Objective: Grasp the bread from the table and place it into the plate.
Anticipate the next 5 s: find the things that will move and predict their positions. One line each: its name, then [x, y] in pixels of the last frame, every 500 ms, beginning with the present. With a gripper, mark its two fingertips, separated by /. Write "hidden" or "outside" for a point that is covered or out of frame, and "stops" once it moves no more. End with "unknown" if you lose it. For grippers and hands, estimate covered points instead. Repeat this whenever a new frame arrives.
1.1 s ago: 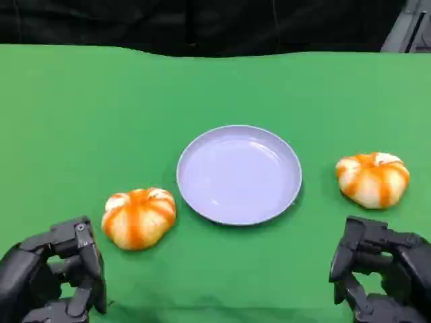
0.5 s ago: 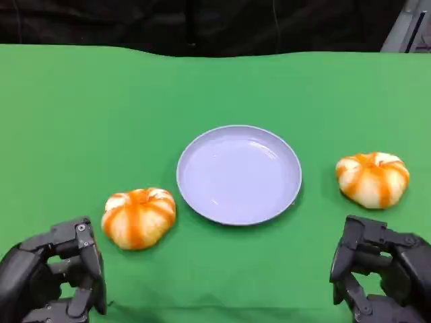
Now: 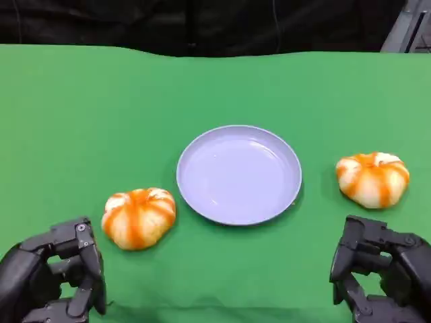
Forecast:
left gripper: [88, 285]/[102, 312] [120, 273]/[132, 243] [148, 262]/[157, 187] [153, 259]/[161, 184] [153, 258]/[159, 185] [153, 255]/[157, 187] [150, 250]/[156, 189] [147, 248]/[154, 191] [143, 248]/[152, 194] [140, 248]/[150, 196] [146, 243]/[158, 196]
right gripper: [343, 280]/[333, 280] [342, 281]/[330, 281] [340, 282]/[327, 281] [340, 281]/[328, 280] [340, 281]/[328, 280] [340, 282]/[328, 280] [339, 283]/[327, 282] [339, 284]/[326, 283] stops

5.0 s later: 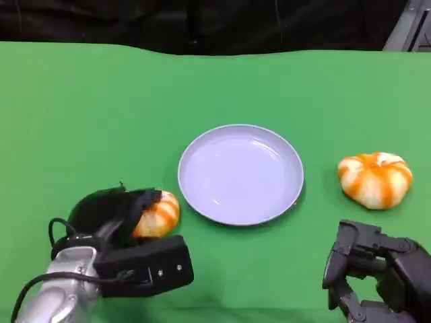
orange-striped bread roll: [143, 216] [140, 209] [172, 182] [205, 155] [220, 163] [224, 188] [224, 189] [224, 189] [232, 188] [226, 189] [226, 189]
left gripper: [146, 243]/[158, 196] [155, 227]/[160, 201] [186, 203]/[191, 176] [217, 180]/[223, 151] [232, 179]/[244, 144] [235, 190]/[256, 142] [225, 192]/[254, 123] [191, 188]/[213, 141] [101, 262]/[94, 250] [84, 254]/[71, 260] [84, 254]/[71, 260]
right gripper: [339, 287]/[325, 286] [339, 288]/[325, 287] [337, 294]/[323, 289] [336, 300]/[321, 292] [334, 305]/[318, 297] [331, 308]/[315, 301] [330, 307]/[314, 299] [326, 303]/[311, 293] [332, 276]/[317, 268] [340, 276]/[325, 268] [340, 278]/[326, 271]

